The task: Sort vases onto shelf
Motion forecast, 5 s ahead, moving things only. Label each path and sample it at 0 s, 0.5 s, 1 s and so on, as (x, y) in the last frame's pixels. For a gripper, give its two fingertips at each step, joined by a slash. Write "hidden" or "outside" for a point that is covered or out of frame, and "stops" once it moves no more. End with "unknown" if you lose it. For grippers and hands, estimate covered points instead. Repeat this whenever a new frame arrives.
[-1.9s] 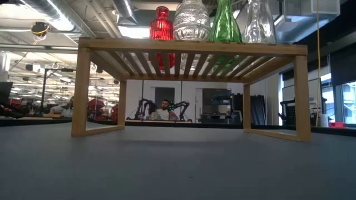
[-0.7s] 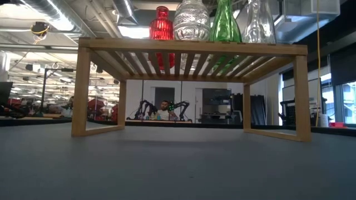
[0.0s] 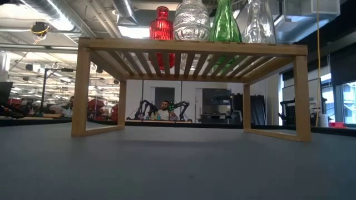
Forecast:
tall red ribbed vase: hidden hidden hidden hidden (309, 36) (199, 26) (98, 13) (90, 36) (107, 82) (122, 112) (133, 76)
robot's right gripper: outside outside outside outside outside outside outside outside outside outside/(237, 58) (94, 109)/(182, 145)

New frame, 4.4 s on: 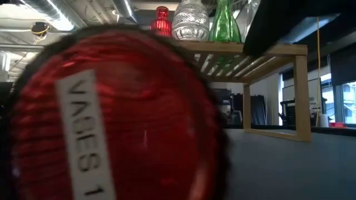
tall red ribbed vase: (120, 119) (131, 83) (142, 47) (153, 11) hidden hidden hidden hidden (144, 1) (148, 6) (156, 15)
robot's right gripper: outside/(249, 33) (98, 84)/(189, 131) (101, 129)/(162, 149) (70, 3)/(132, 49) outside outside outside outside outside outside outside

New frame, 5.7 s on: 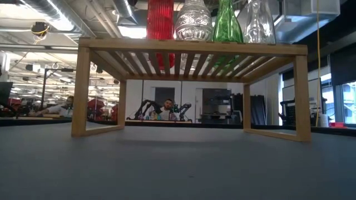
robot's left gripper: outside outside outside outside outside outside (86, 18)/(85, 17) (81, 30)/(80, 30) (82, 39)/(81, 38) stops
robot's right gripper: outside outside outside (310, 14)/(310, 15) outside (338, 13)/(338, 13) (318, 34)/(318, 34) (309, 37)/(308, 37) (306, 36)/(306, 36) stops

